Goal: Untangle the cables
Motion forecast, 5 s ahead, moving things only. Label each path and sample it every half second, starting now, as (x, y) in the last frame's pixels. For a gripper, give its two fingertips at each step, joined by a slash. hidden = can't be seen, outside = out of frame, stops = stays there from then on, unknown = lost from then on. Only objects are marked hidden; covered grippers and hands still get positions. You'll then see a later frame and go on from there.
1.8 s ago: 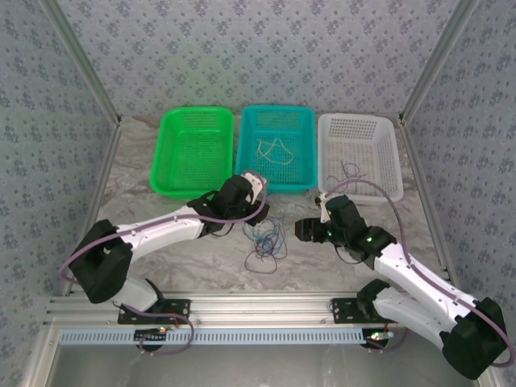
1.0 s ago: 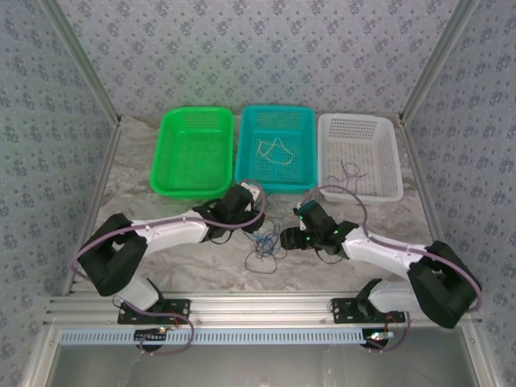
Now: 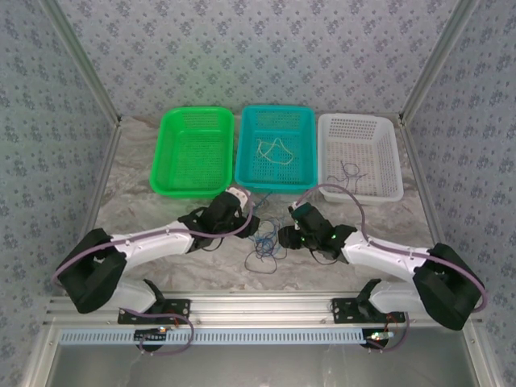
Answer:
purple cable: (264, 248) (265, 246) (267, 245) (280, 238) (283, 232) (284, 225) (285, 217) (289, 214) (303, 203) (327, 189) (354, 185)
blue cable: (263, 234) (263, 233) (264, 233) (269, 230) (272, 229) (271, 229) (270, 228) (271, 229) stops
light blue cable: (271, 233) (271, 233) (272, 232) (276, 228) (278, 224) (279, 221) (281, 218) (285, 215) (295, 211) (297, 215) (290, 220)
robot's left gripper: (240, 213)/(256, 219) (232, 210)/(257, 220) (230, 208)/(255, 218) (241, 206)/(263, 219) (257, 206)/(277, 225) (258, 200)/(279, 219) (261, 199)/(281, 218) (282, 185)/(303, 207) (291, 194)/(311, 215) (282, 209)/(302, 227) (274, 212)/(295, 229)
robot's right gripper: (281, 235)/(292, 233) (284, 243)/(290, 242) (289, 240)/(289, 240) (300, 224)/(300, 224) (295, 218)/(295, 218) (297, 201)/(298, 200) (305, 179)/(305, 179) (301, 179)/(302, 179) (330, 162)/(330, 162) (366, 151)/(367, 151) (437, 140)/(437, 140)

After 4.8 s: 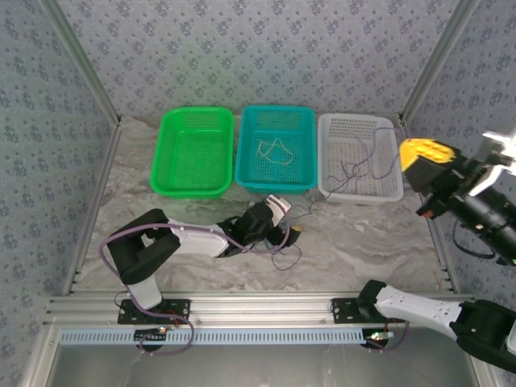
purple cable: (342, 185) (372, 185) (367, 185) (330, 185) (306, 171) (313, 162) (314, 163) (310, 159) (314, 149) (332, 129) (372, 135)
blue cable: (274, 231) (274, 231) (274, 228) (271, 228) (267, 228) (263, 229) stops
light blue cable: (293, 219) (287, 223) (287, 219) (281, 226) (278, 230) (273, 233) (270, 235) stops
robot's left gripper: (277, 211)/(297, 229) (267, 214)/(288, 231) (263, 212)/(285, 230) (260, 219)/(280, 239) (229, 216)/(255, 230) (222, 220)/(248, 234) (228, 222)/(250, 242) (252, 204)/(275, 223) (273, 205)/(292, 219) (267, 213)/(283, 224) (252, 220)/(267, 229)
robot's right gripper: (400, 143)/(401, 142) (455, 137)/(455, 136) (465, 132)/(466, 132) (385, 124)/(385, 123) (348, 102)/(349, 101) (364, 97)/(365, 96) (352, 101)/(353, 100) (348, 97)/(348, 97) (364, 74)/(364, 74) (408, 46)/(408, 46) (470, 50)/(470, 49)

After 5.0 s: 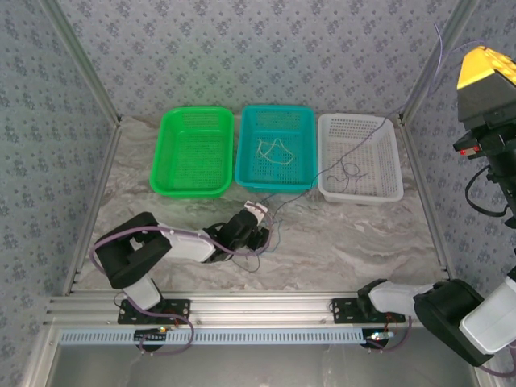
purple cable: (372, 135) (378, 141) (360, 143) (356, 143) (351, 151) (341, 131) (353, 126) (365, 133) (364, 154) (360, 169) (361, 169)
robot's left gripper: (252, 220)/(267, 229) (257, 212)/(279, 229) (252, 201)/(272, 226) (285, 205)/(294, 232) (303, 194)/(304, 195) (309, 142)/(310, 143) (321, 125)/(322, 126) (352, 125)/(353, 126) (349, 137)/(351, 140) (328, 141)/(346, 157) (299, 138)/(320, 158)
robot's right gripper: (470, 50)/(470, 49) (449, 58)/(450, 58) (426, 56)/(426, 56) (420, 56)/(421, 56) (417, 71)/(417, 71) (388, 98)/(388, 98) (396, 118)/(396, 118) (415, 116)/(415, 116) (399, 138)/(399, 138) (376, 132)/(399, 141) (334, 152)/(356, 154)

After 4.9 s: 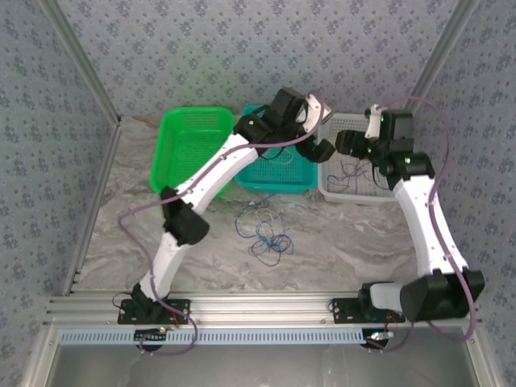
light blue cable: (277, 233) (277, 233) (277, 233) (277, 233) (277, 224) (278, 217) (279, 214) (279, 213) (278, 212) (276, 215) (273, 218)
robot's left gripper: (311, 131)/(331, 149) (246, 161)/(271, 177) (218, 188)/(245, 197) (213, 193)/(240, 201) (217, 191)/(243, 199) (232, 190)/(255, 200) (240, 188)/(263, 199) (238, 182)/(258, 193) (261, 194)/(275, 204) (272, 198)/(275, 200) (259, 187)/(259, 188)
robot's right gripper: (341, 138)/(364, 141) (299, 198)/(318, 195) (281, 224)/(296, 221) (281, 226)/(285, 225) (289, 207)/(289, 207) (293, 204)/(293, 203) (292, 196)/(292, 195) (294, 197)/(294, 197) (290, 193)/(291, 193) (289, 194)/(289, 194) (286, 217)/(286, 217)

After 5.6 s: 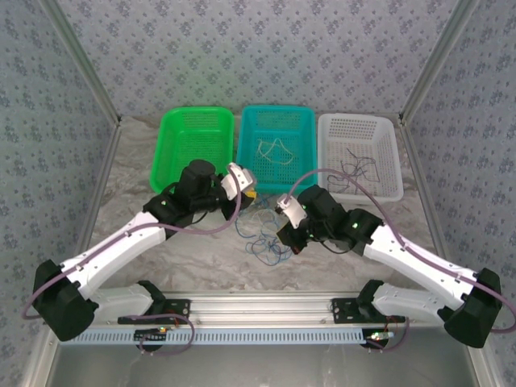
light blue cable: (271, 223) (265, 214) (272, 202) (272, 200) (272, 198) (272, 196) (275, 195) (279, 193) stops
robot's left gripper: (252, 190)/(255, 194) (218, 163)/(243, 175) (248, 172)/(259, 162) (266, 173)/(271, 158) (260, 169)/(264, 154) (272, 176)/(276, 160) (274, 169)/(277, 153) (275, 161)/(277, 145) (263, 167)/(266, 150) (280, 169)/(283, 151) (284, 168)/(285, 151)
robot's right gripper: (278, 234)/(278, 234) (285, 218)/(285, 218) (291, 191)/(291, 191) (289, 178)/(289, 178) (296, 171)/(296, 170) (289, 169)/(289, 169) (288, 172)/(289, 171) (295, 180)/(296, 179) (303, 171)/(304, 171) (294, 166)/(295, 165) (295, 166)/(296, 166)

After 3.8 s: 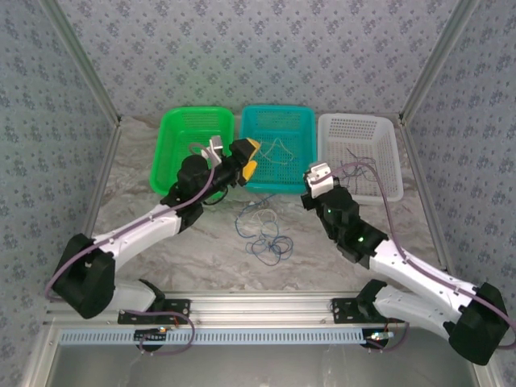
light blue cable: (281, 193) (281, 192) (281, 191) (281, 192) (280, 193) (282, 192) (287, 193) (287, 193) (283, 196) (275, 204) (267, 210)
robot's left gripper: (256, 162)/(258, 145) (274, 172)/(277, 154) (284, 170)/(287, 152) (285, 163)/(286, 147) (280, 155)/(280, 150) (260, 161)/(263, 145) (266, 176)/(274, 168) (273, 175)/(282, 171) (278, 174)/(281, 173) (263, 179)/(264, 180) (251, 194)/(251, 194)
robot's right gripper: (309, 172)/(309, 172) (299, 167)/(299, 167) (292, 166)/(293, 166) (294, 173)/(295, 173) (299, 175)/(299, 175) (307, 173)/(308, 172) (306, 164)/(306, 163) (298, 166)/(299, 166) (297, 171)/(298, 170) (285, 195)/(286, 195) (277, 210)/(278, 210)

